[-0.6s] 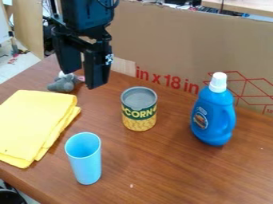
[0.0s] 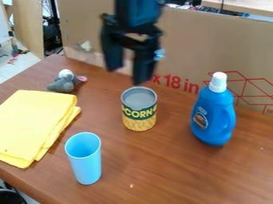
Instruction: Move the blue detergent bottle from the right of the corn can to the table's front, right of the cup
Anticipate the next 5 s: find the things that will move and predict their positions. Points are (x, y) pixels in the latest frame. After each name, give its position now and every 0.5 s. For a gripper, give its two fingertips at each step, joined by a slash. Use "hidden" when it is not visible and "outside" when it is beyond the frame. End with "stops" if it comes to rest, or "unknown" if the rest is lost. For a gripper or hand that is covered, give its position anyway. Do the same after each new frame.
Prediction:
blue detergent bottle: (214, 113) (214, 113) (214, 113) (214, 113) (214, 113) (214, 113) (215, 115) (204, 96) (166, 137) (162, 171) (163, 190)
black robot gripper: (115, 69)/(142, 82) (140, 70)/(166, 84) (164, 72)/(190, 85) (189, 74)/(214, 87) (198, 77)/(223, 90) (203, 81)/(229, 94) (209, 84)/(225, 91) (186, 63)/(202, 67) (152, 94)/(168, 103) (151, 129)/(164, 141) (149, 146)/(161, 159)

